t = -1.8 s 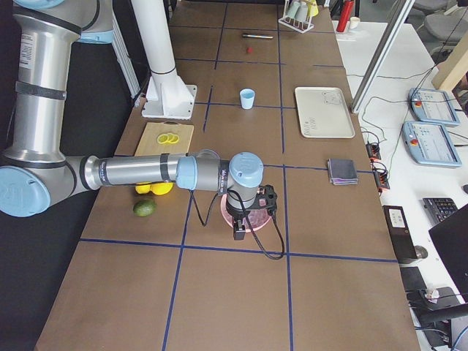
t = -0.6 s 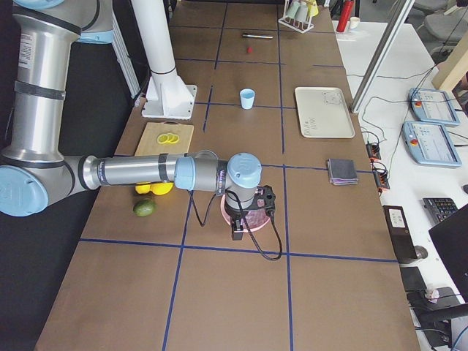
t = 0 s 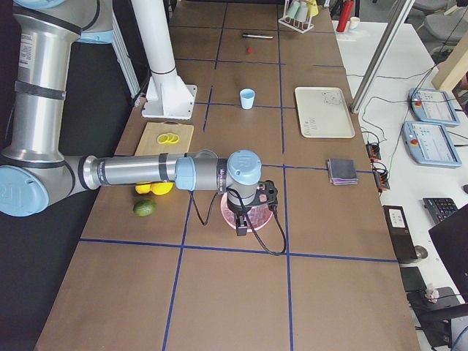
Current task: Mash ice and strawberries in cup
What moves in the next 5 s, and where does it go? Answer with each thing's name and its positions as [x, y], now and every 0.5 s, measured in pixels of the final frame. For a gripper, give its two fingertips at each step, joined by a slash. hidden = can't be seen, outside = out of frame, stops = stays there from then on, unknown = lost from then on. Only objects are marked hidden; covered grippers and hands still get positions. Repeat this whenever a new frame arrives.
clear ice cube: hidden hidden [237, 208] [237, 208] [237, 208] [237, 208] [237, 208] [238, 203] [242, 185] [245, 167] [247, 146]
robot's right gripper: [236, 206]/[239, 230] [242, 196]/[242, 220] [247, 185]/[241, 206] [246, 184]/[238, 202] [243, 190]/[235, 206] [243, 193]/[235, 209] [244, 195]/[237, 210] [243, 198]/[238, 208] [243, 196]/[240, 202] [249, 169]/[247, 176] [253, 128]/[251, 134]

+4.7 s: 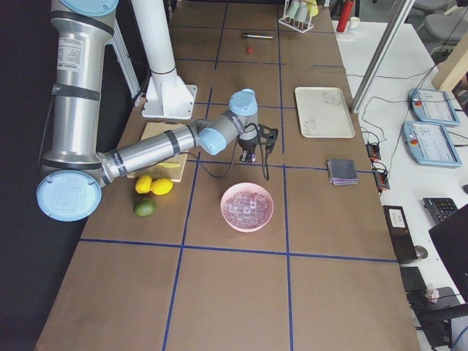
clear ice cube: [247, 159] [246, 135] [246, 110] [245, 91] hidden hidden hidden hidden hidden hidden hidden
robot's right gripper: [252, 152]/[250, 159] [251, 110]/[249, 115] [249, 88]/[246, 93] [246, 88]/[243, 92] [247, 86]/[243, 92] [250, 83]/[242, 95] [255, 103]/[248, 118] [248, 148]/[246, 167] [240, 182]/[241, 202] [242, 194]/[243, 214] [246, 198]/[247, 218]

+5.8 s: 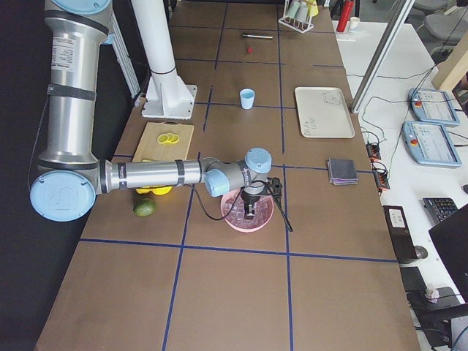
clear ice cube: [249, 216] [249, 210] [249, 203] [247, 168] [245, 134] [243, 113] [243, 104] [242, 94] [242, 89] hidden hidden
robot's right gripper: [246, 202]/[246, 218] [246, 207]/[246, 213] [245, 199]/[246, 203] [242, 178]/[242, 183] [246, 129]/[245, 133] [241, 93]/[240, 96] [245, 84]/[244, 87] [246, 85]/[244, 89] [248, 81]/[242, 93] [254, 90]/[247, 104] [252, 117]/[248, 133]

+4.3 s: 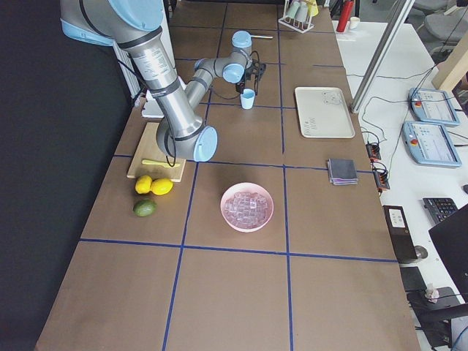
clear ice cube: [256, 214] [256, 214] [256, 214] [256, 214] [256, 214] [256, 214] [256, 214] [256, 214] [256, 206] [257, 198] [256, 180]
robot's right gripper: [251, 83]/[244, 97] [255, 104]/[250, 120] [247, 140]/[247, 158] [245, 177]/[252, 196] [248, 188]/[255, 207] [251, 191]/[256, 211] [250, 193]/[254, 214] [248, 194]/[252, 214] [247, 195]/[250, 215] [249, 200]/[250, 207] [253, 172]/[254, 177]

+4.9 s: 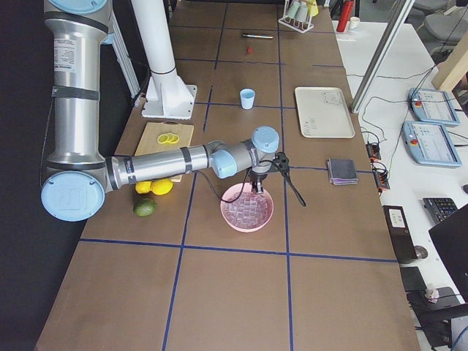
clear ice cube: [257, 192] [252, 149] [247, 107] [245, 86] hidden hidden hidden hidden hidden hidden hidden
robot's left gripper: outside outside outside outside outside outside outside [252, 16]/[250, 21] [251, 32]/[249, 38] [250, 43]/[249, 50] [249, 46]/[248, 53]
robot's right gripper: [252, 184]/[253, 189] [254, 125]/[254, 130] [247, 88]/[246, 92] [247, 83]/[246, 87] [247, 86]/[246, 90] [248, 84]/[245, 93] [253, 86]/[248, 101] [258, 108]/[255, 124] [257, 119]/[255, 136] [254, 127]/[253, 145] [254, 128]/[253, 146]

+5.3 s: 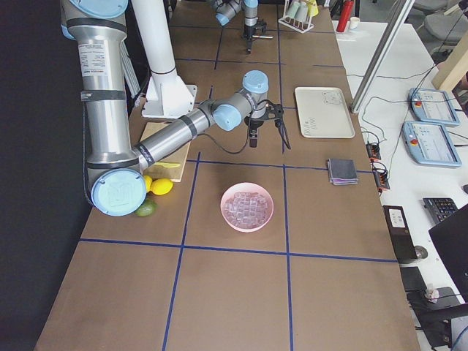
red strawberry: [249, 50] [249, 50] [252, 55] [257, 61] hidden hidden hidden hidden hidden hidden hidden
robot's left gripper: [248, 47]/[247, 54] [248, 50]/[247, 55] [251, 55]/[251, 57] [253, 67]/[253, 68] [243, 82]/[244, 83] [244, 89]/[245, 90] [245, 88]/[246, 90] [252, 66]/[254, 69] [264, 34]/[262, 38] [269, 23]/[266, 28] [269, 25]/[268, 31]
robot's right gripper: [254, 128]/[253, 146] [254, 127]/[253, 145] [254, 127]/[253, 145] [254, 126]/[253, 144] [254, 127]/[253, 145] [254, 126]/[254, 144] [254, 127]/[254, 144] [255, 128]/[254, 146] [256, 136]/[254, 154] [256, 143]/[253, 162] [257, 145]/[253, 164]

